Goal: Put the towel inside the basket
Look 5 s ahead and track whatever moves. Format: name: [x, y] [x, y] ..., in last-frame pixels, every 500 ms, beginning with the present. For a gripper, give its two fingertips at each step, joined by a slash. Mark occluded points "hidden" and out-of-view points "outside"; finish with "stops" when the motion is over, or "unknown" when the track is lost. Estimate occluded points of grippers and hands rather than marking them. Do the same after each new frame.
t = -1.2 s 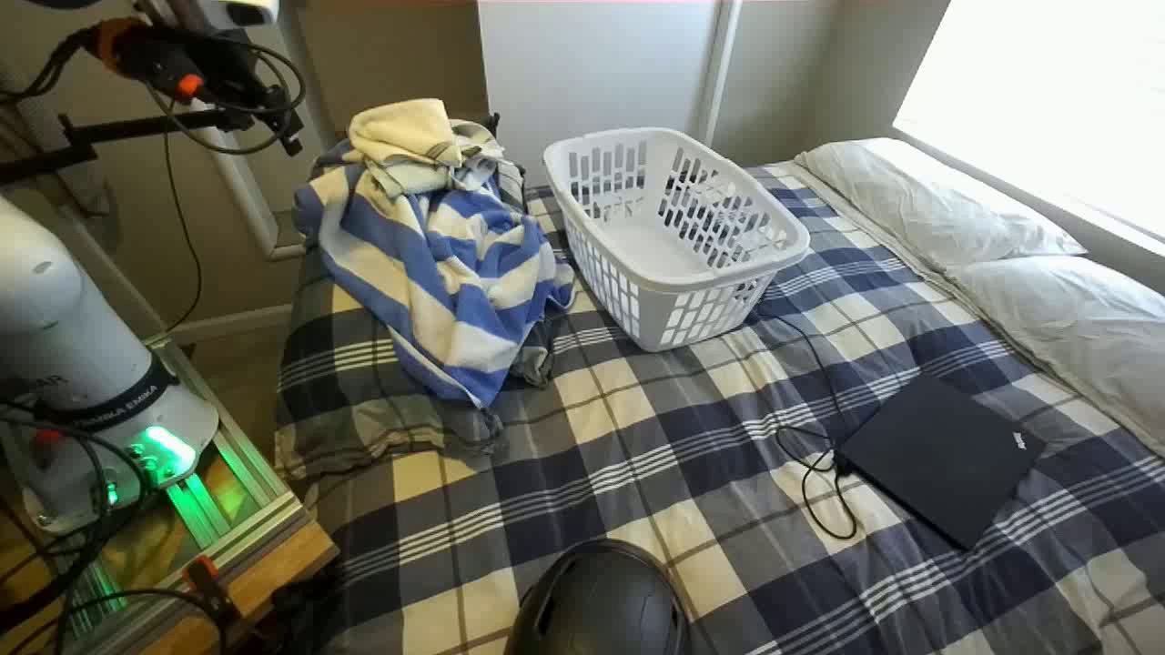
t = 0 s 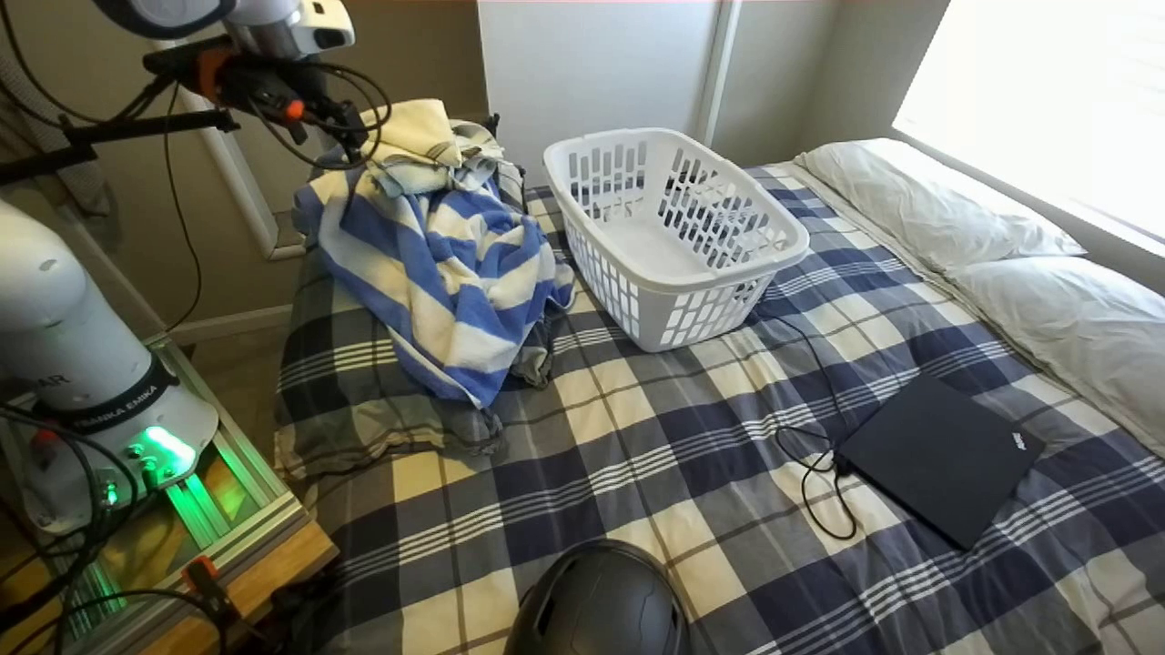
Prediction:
small white towel with dark stripe: [442, 164] [442, 164] [442, 164] [442, 160] [447, 152] [459, 139] [470, 127] [531, 124] [647, 136] [701, 175] [716, 229]
gripper: [356, 162]/[306, 143] [423, 147]/[371, 140] [465, 151]/[415, 152] [458, 151]/[430, 150] [445, 137]/[441, 136] [499, 80]/[495, 81] [516, 59]/[512, 60] [555, 55]/[551, 57] [657, 53]/[653, 55] [720, 88]/[716, 91] [720, 171]/[717, 173]

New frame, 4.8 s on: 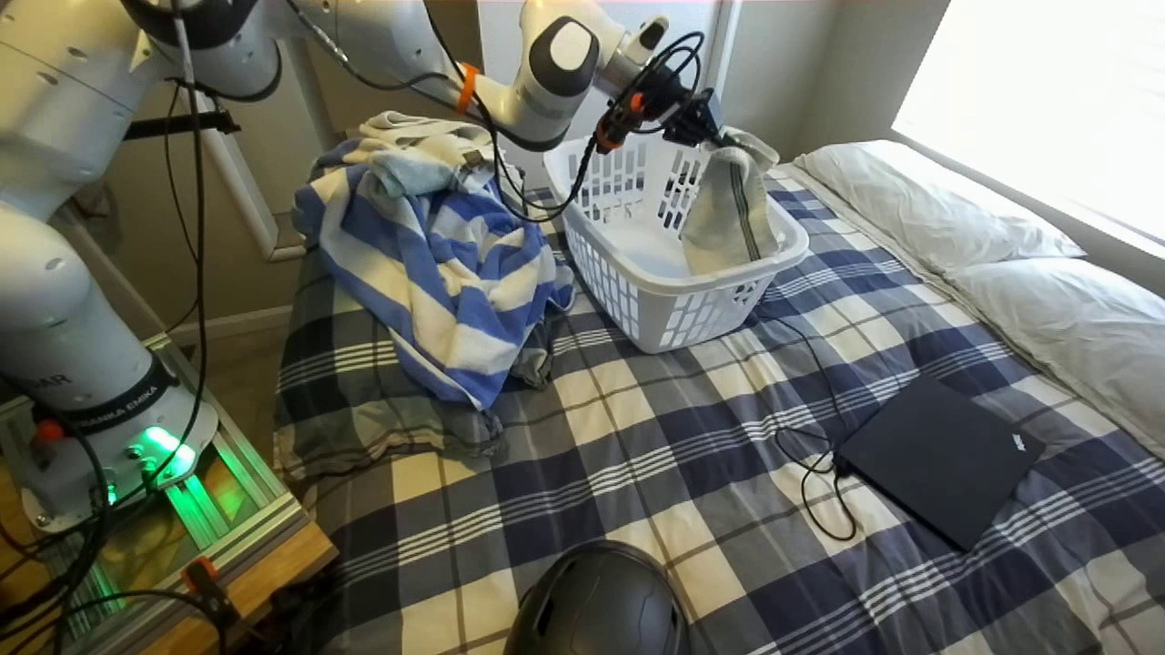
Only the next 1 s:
small white towel with dark stripe: [730, 213] [697, 254] [699, 298]
gripper: [729, 142]/[727, 144] [703, 191]/[696, 195] [670, 160]/[642, 171]

